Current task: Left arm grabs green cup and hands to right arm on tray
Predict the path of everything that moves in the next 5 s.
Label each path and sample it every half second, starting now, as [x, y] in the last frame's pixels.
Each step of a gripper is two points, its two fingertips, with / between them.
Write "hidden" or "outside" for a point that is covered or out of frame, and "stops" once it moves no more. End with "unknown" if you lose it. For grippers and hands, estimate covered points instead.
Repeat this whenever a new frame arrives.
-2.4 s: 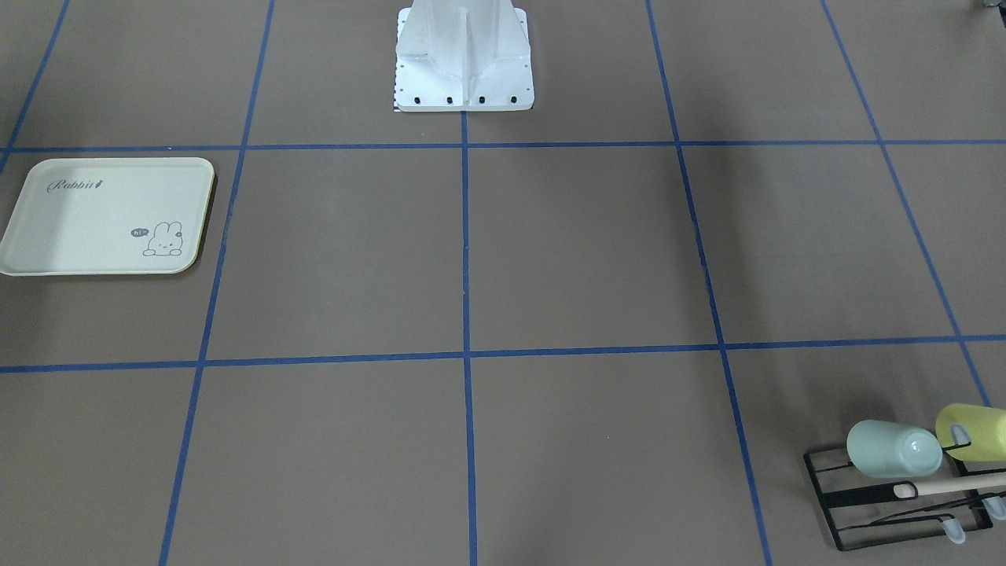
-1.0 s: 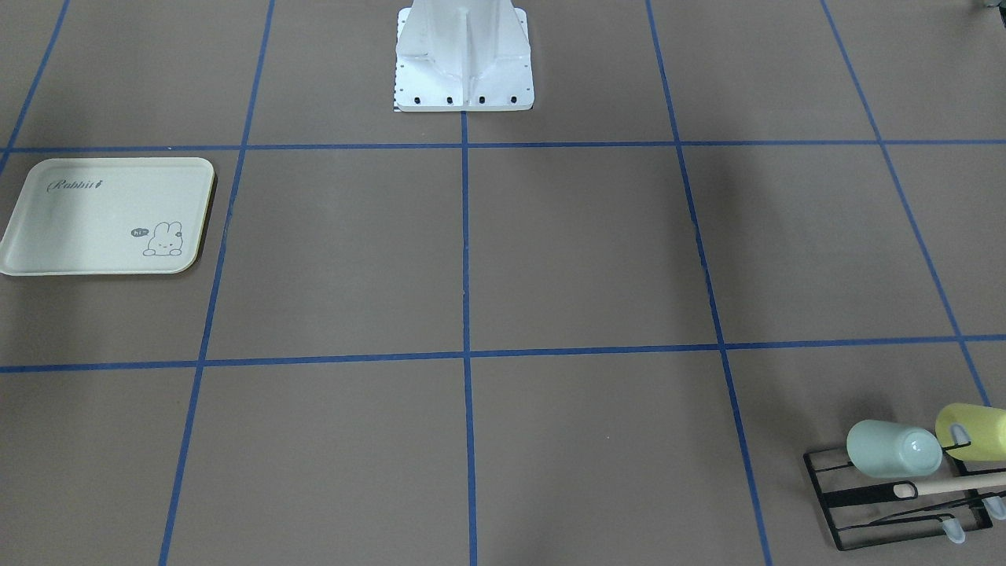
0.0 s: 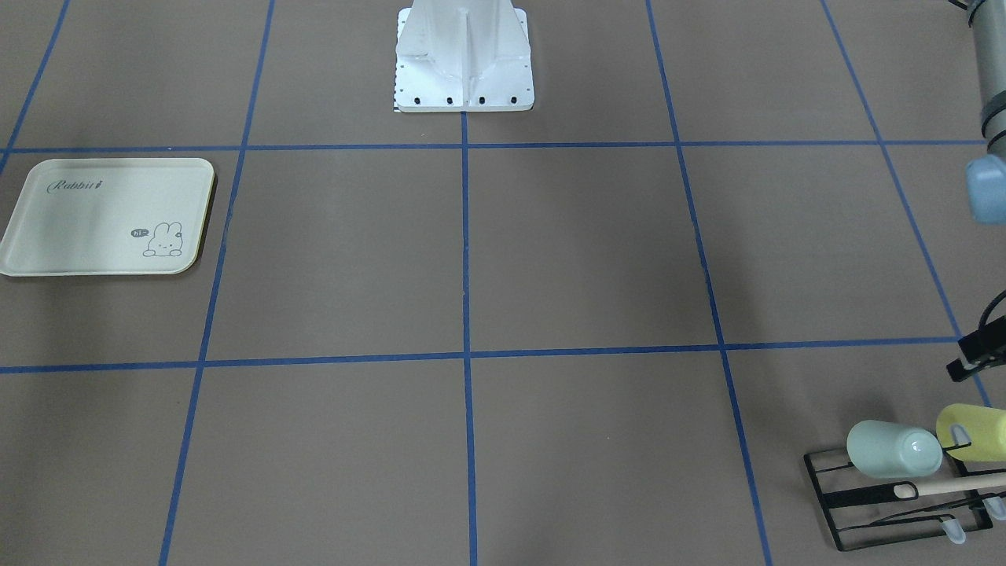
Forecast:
pale green cup: [893, 450] [893, 450] [893, 450] [893, 450] [893, 450] [893, 450] [894, 451] [905, 449] [918, 446] [936, 436] [960, 414]
robot's left gripper: outside/[951, 375] [965, 426]/[896, 423] [946, 434]/[875, 432] [940, 435]/[871, 433] [939, 438]/[873, 436] [931, 441]/[877, 440] [928, 442]/[879, 441] [932, 444]/[883, 442] [951, 442]/[901, 440] [976, 425]/[928, 422] outside/[963, 395]

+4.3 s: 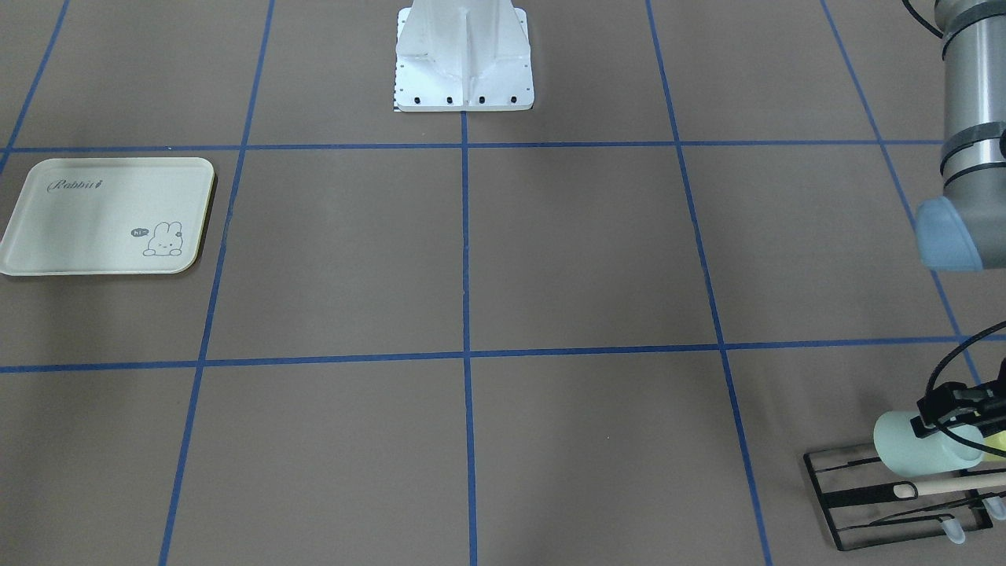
pale green cup: [927, 443] [956, 419] [964, 407] [907, 384] [822, 334] [732, 276] [642, 218] [592, 165] [554, 115] [527, 74] [507, 42]
robot's left gripper: [966, 431]/[917, 428] [997, 407]/[950, 403] outside/[968, 388] [946, 368]/[908, 370] [827, 303]/[793, 307] [742, 240]/[709, 242] [666, 193]/[635, 191] [614, 142]/[582, 134] [585, 100]/[555, 85] [562, 70]/[532, 43] [544, 42]/[516, 10]
robot's right gripper: outside outside outside [35, 288]/outside [105, 278]/[49, 300] [157, 230]/[117, 262] [224, 172]/[203, 216] [306, 110]/[307, 164] [326, 49]/[351, 109] [305, 10]/[345, 74] outside/[363, 38]

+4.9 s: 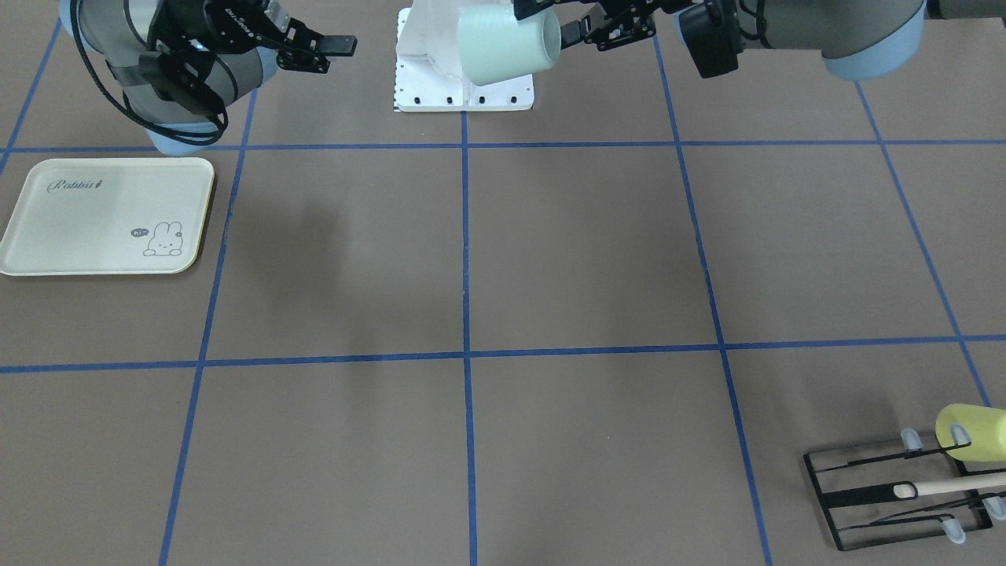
pale green cup: [508, 42] [504, 41] [499, 36] [492, 29] [485, 24] [483, 26] [481, 28] [479, 30] [475, 31] [452, 65] [415, 122]
robot's left gripper: [546, 44]/[518, 13] [541, 41]/[513, 11] [537, 38]/[510, 8] [529, 28]/outside [523, 24]/outside [522, 23]/outside [520, 22]/outside [519, 20]/outside [521, 20]/outside [527, 27]/outside [549, 50]/[510, 8]
robot's right gripper: outside/[354, 43] outside/[406, 34] outside/[447, 36] outside/[470, 40] outside/[474, 37] outside/[476, 28] outside/[474, 24] [467, 12]/[469, 16] [466, 12]/[467, 15] [449, 23]/[451, 25] [414, 88]/[415, 91]

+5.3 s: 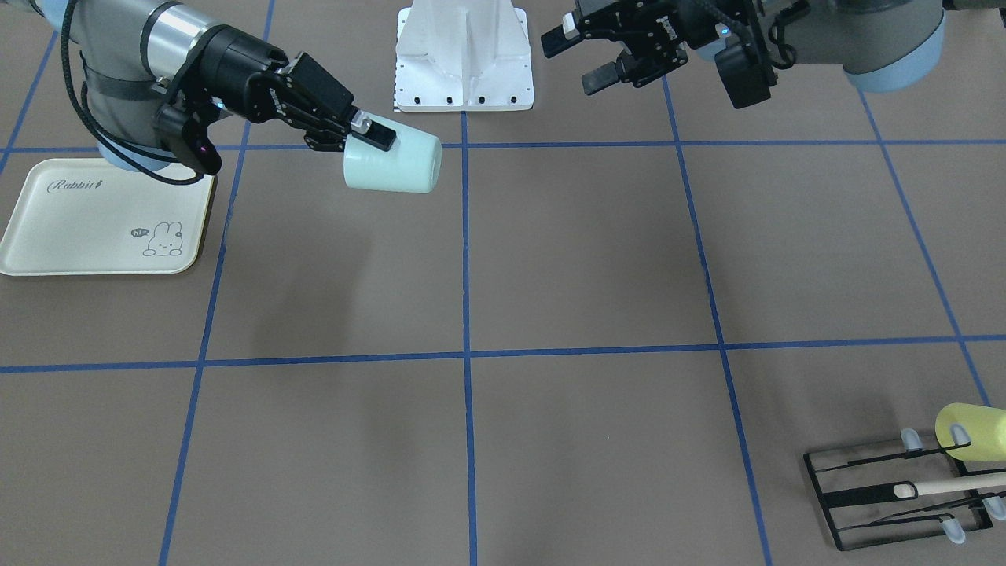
pale green cup: [393, 157] [312, 218] [232, 271] [159, 262] [86, 254] [48, 238] [67, 211] [85, 191] [99, 200] [109, 207] [110, 210]
robot's left gripper: [582, 87]/[545, 50] [646, 150]/[603, 124] [769, 207]/[723, 184] [905, 246]/[845, 225] outside/[944, 230] outside/[1004, 200] outside stops
robot's right gripper: [393, 144]/[393, 146] [349, 224]/[348, 225] [248, 272]/[246, 273] [159, 306]/[156, 306] [95, 285]/[92, 286] [71, 222]/[67, 222] [84, 194]/[81, 195] [124, 188]/[121, 188] [146, 198]/[143, 198] [138, 208]/[136, 208] [144, 211]/[126, 211]

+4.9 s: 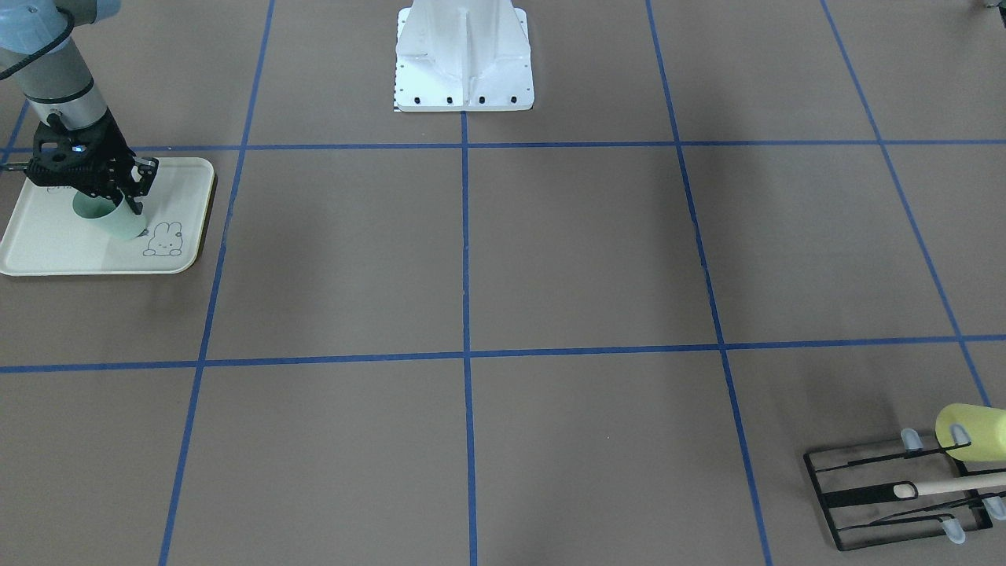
robot's right gripper: [138, 210]/[131, 211] [156, 204]/[100, 208] [109, 213]/[42, 219] [25, 226]/outside outside outside outside outside outside stops

